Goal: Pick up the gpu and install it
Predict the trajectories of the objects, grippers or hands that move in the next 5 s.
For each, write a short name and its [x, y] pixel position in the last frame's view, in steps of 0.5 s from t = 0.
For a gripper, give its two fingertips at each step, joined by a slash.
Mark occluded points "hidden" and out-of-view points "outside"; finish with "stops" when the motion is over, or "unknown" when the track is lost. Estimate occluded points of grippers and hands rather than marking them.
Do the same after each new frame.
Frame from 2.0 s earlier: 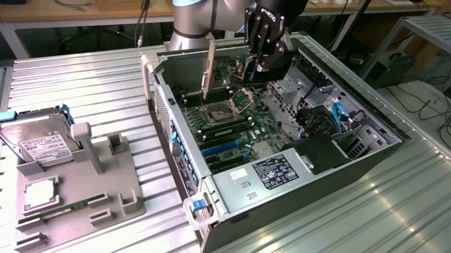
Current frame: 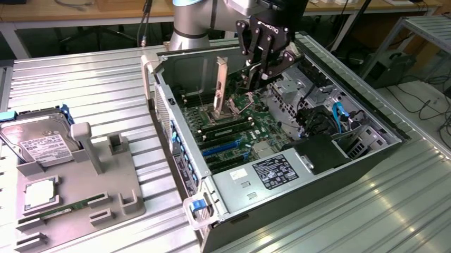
graphics card with metal bracket: [239, 93] [239, 93] [236, 96] [234, 98] [233, 99] [233, 100] [233, 101] [233, 102] stops
gripper: [252, 80]/[258, 86] [251, 82]/[258, 87] [250, 85]/[256, 91] [250, 88]/[255, 93] [249, 89]/[255, 95] [249, 90]/[254, 96] [249, 91]/[254, 97] [248, 92]/[254, 98] stops

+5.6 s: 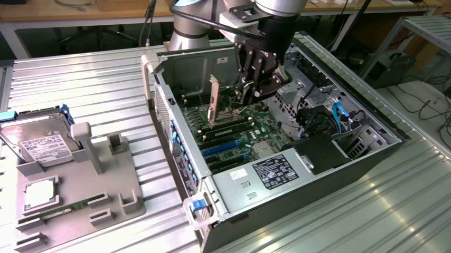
graphics card with metal bracket: [232, 106] [232, 107] [232, 107] [231, 108] [231, 109] [231, 110] [231, 110] [231, 111] [230, 112] stops
gripper: [247, 96]/[252, 102] [247, 97]/[252, 102] [247, 97]/[252, 103] [246, 98]/[252, 104] [246, 98]/[252, 104] [246, 99]/[251, 105] [246, 100]/[251, 106] [246, 101]/[251, 106] [245, 101]/[251, 107] [245, 104]/[250, 109] [244, 105]/[249, 111]

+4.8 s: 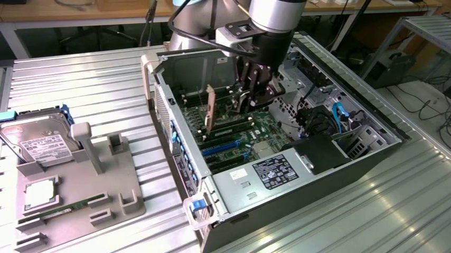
graphics card with metal bracket: [228, 115] [228, 116] [227, 117] [226, 118] [225, 119] [223, 120] [223, 121] [221, 124] [218, 128] [218, 130] [217, 132]
gripper: [244, 105]/[249, 110] [244, 106]/[248, 112] [243, 107]/[248, 113] [242, 109]/[247, 114] [242, 111]/[246, 117] [241, 113]/[244, 119] [240, 114]/[243, 120] [238, 117]/[242, 122] [234, 120]/[238, 126] [234, 123]/[238, 129] [234, 125]/[237, 131]

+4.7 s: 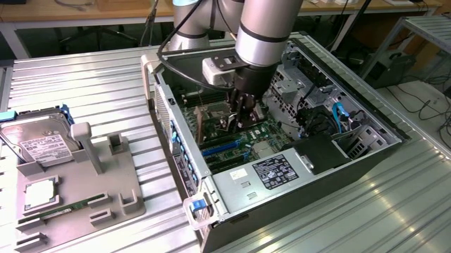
graphics card with metal bracket: [218, 131] [217, 133] [216, 135] [216, 137] [215, 138] [214, 140] [213, 141] [212, 143] stops
gripper: [234, 124]/[238, 130] [233, 126]/[236, 132] [232, 129]/[236, 135] [231, 132]/[235, 138] [231, 132]/[235, 139] [230, 133]/[234, 140] [229, 135]/[232, 141] [228, 136]/[231, 142] stops

